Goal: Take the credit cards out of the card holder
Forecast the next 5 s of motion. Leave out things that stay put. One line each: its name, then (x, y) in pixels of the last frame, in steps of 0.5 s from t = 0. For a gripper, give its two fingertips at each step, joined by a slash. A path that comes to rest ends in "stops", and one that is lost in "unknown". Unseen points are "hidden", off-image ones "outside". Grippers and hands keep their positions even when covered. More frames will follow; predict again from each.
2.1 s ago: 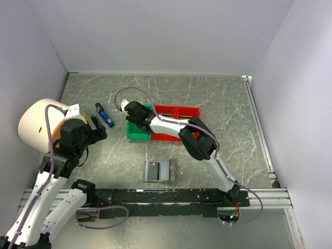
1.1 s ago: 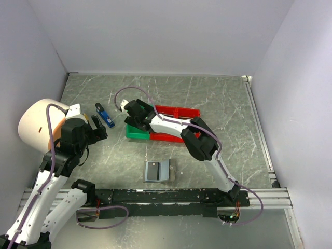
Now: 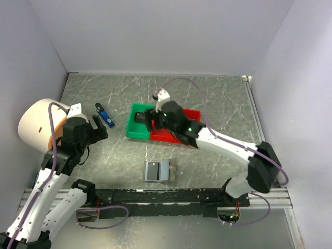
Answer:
robot's left gripper: (87, 133)/(105, 127) (105, 139)/(118, 134) (120, 153)/(129, 148) (123, 155)/(131, 150) (127, 159)/(136, 154) (135, 169)/(146, 167) (139, 167)/(149, 165) (138, 162)/(147, 159) (142, 168)/(150, 165) (149, 169)/(154, 168) (149, 171)/(152, 170)
robot's right gripper: (144, 121)/(156, 115) (150, 156)/(157, 154) (161, 167)/(168, 166) (173, 140)/(183, 141) (182, 145)/(191, 146) (193, 139)/(202, 140) (182, 139)/(188, 139) (158, 166)/(164, 165) (159, 171)/(164, 170) stops

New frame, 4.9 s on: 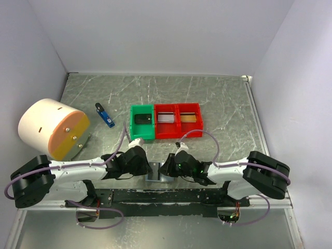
black credit card: (154, 171) (153, 171) (153, 171) (153, 171) (154, 170) (155, 171) (156, 171) (158, 171) (159, 171) stops

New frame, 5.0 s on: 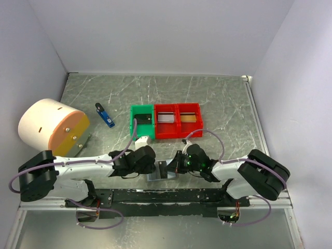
black credit card: (161, 170) (162, 170) (162, 170) (163, 169) (164, 169) (164, 169) (164, 168) (165, 167) (168, 163) (170, 157) (171, 151)
robot's left gripper: (151, 168)/(156, 168) (156, 170)/(160, 170) (156, 170)/(158, 170) (156, 170)/(158, 170) (156, 170)/(158, 170) (156, 170)/(158, 170) (156, 170)/(158, 170) (155, 170)/(157, 170) (152, 171)/(155, 171) (148, 169)/(159, 169) (129, 136)/(146, 134)
robot's right gripper: (165, 169)/(166, 169) (165, 168)/(166, 169) (163, 168)/(166, 169) (167, 167)/(168, 168) (165, 168)/(168, 169) (164, 168)/(166, 169) (163, 168)/(164, 169) (165, 167)/(165, 168) (170, 163)/(170, 163) (169, 161)/(169, 161) (174, 156)/(174, 155)

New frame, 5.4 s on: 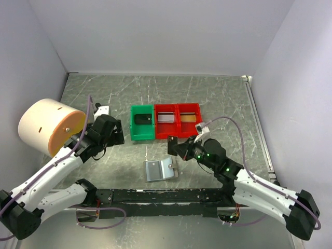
black credit card: (172, 146) (158, 129) (142, 112) hidden hidden hidden hidden hidden hidden hidden hidden
robot's left gripper: (103, 139)/(121, 136) (95, 134)/(112, 130) (89, 132)/(106, 126) (88, 132)/(106, 126) (88, 132)/(105, 126) stops
robot's right gripper: (173, 146)/(173, 146) (161, 127)/(161, 127) (143, 112)/(144, 112) (141, 118)/(141, 117) (143, 117)/(143, 117) (144, 116)/(144, 115) (145, 118)/(145, 113) (144, 122)/(145, 116) (138, 121)/(139, 120) (140, 125)/(141, 125) (142, 123)/(143, 123)

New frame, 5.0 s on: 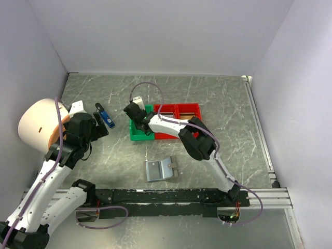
robot's left gripper: (86, 132)/(104, 126) (86, 132)/(104, 126) (86, 132)/(104, 126) (86, 132)/(104, 126) (86, 132)/(104, 126) (86, 132)/(104, 126) (87, 132)/(104, 126) (111, 145)/(124, 139) (110, 144)/(124, 140) (108, 139)/(124, 137) (108, 142)/(124, 139)
robot's right gripper: (142, 123)/(143, 123) (143, 123)/(143, 122) (142, 124)/(143, 124) (142, 123)/(144, 122) (136, 120)/(141, 118) (146, 124)/(157, 123) (146, 155)/(157, 152) (151, 164)/(160, 161) (152, 166)/(161, 164) (148, 167)/(158, 165) (147, 166)/(158, 164)

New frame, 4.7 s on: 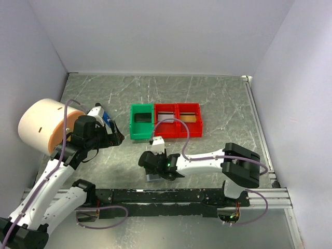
robot's left gripper: (108, 139)/(124, 137) (108, 142)/(124, 139) (108, 143)/(125, 141) (108, 144)/(125, 141) (126, 147)/(139, 147) (145, 164)/(157, 164) (154, 169)/(164, 168) (155, 168)/(164, 166) (150, 169)/(160, 166) stops
robot's right gripper: (147, 166)/(157, 164) (147, 166)/(157, 164) (150, 164)/(155, 163) (153, 163)/(154, 163) (160, 161)/(160, 161) stops

